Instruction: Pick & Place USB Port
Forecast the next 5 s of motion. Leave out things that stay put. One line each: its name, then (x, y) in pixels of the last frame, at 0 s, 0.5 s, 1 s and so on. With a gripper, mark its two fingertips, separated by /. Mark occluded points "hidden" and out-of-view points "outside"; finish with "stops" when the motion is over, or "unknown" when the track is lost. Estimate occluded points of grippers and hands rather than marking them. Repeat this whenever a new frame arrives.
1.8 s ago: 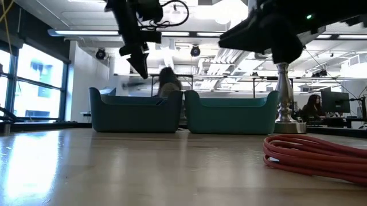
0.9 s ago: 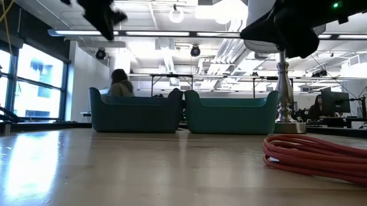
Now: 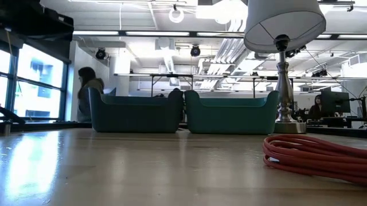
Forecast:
robot's left gripper: (73, 30)/(73, 30) (65, 58)/(65, 58) (58, 52)/(58, 52) (61, 48)/(61, 48) (66, 45)/(66, 45) (71, 50)/(71, 50) (78, 60)/(78, 60) (74, 68)/(74, 68) stops
robot's right gripper: outside outside outside outside outside outside (211, 24)/(211, 24) outside/(232, 9) (256, 10)/(267, 46) (313, 82)/(323, 110) (334, 141)/(346, 161)

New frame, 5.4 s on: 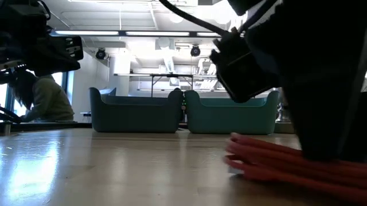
coiled red cable: (307, 168) (283, 165) (219, 94) (213, 31) (227, 57) (231, 62) hidden hidden hidden hidden hidden
robot's right gripper: outside outside (194, 77)/(194, 77) (196, 19)/(196, 19) (220, 56)/(220, 56) (222, 61)/(223, 61) (228, 57)/(230, 57) (240, 1)/(240, 1) outside outside (289, 44)/(289, 44)

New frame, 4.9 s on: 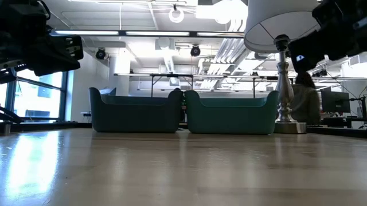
robot's right gripper: (288, 42)/(288, 42) (292, 53)/(292, 53) (281, 63)/(281, 63) (284, 55)/(284, 55) (294, 51)/(294, 51) (300, 49)/(300, 49) (301, 39)/(301, 39) (299, 36)/(299, 36) (288, 46)/(288, 46) (285, 50)/(285, 50) (285, 49)/(285, 49)

